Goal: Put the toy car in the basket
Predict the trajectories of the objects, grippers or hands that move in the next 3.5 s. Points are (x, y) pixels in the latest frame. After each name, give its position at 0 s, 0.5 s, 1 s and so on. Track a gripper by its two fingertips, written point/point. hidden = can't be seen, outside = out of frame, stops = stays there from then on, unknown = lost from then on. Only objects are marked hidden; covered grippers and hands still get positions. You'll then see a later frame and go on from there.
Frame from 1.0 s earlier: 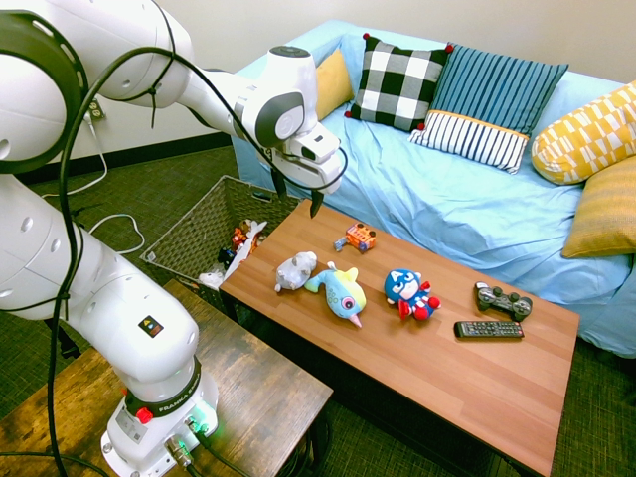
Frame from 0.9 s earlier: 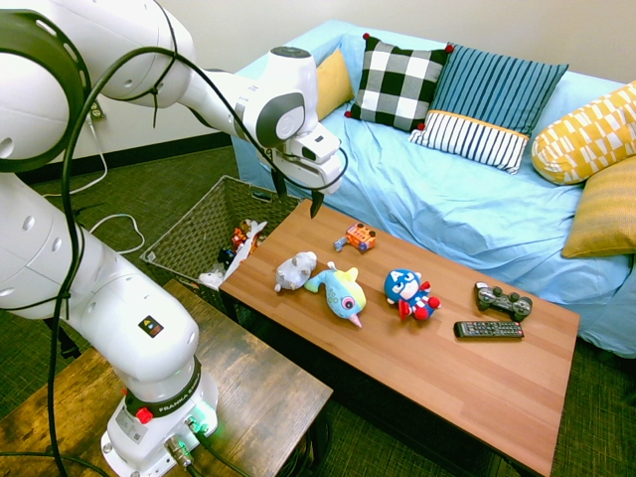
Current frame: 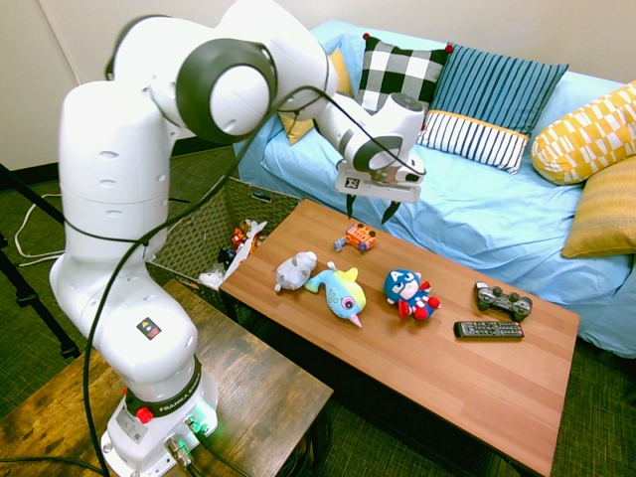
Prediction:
orange toy car: (357, 237) (357, 237) (357, 238) (359, 240) (359, 240) (359, 238) (335, 211) (215, 166)
gripper: (382, 220)/(352, 215) (387, 218)/(362, 219) (370, 227)/(345, 227) (374, 236)/(351, 236) (377, 241)/(353, 242) (373, 242)/(357, 242) (351, 205)/(336, 206) (230, 167)/(213, 168)

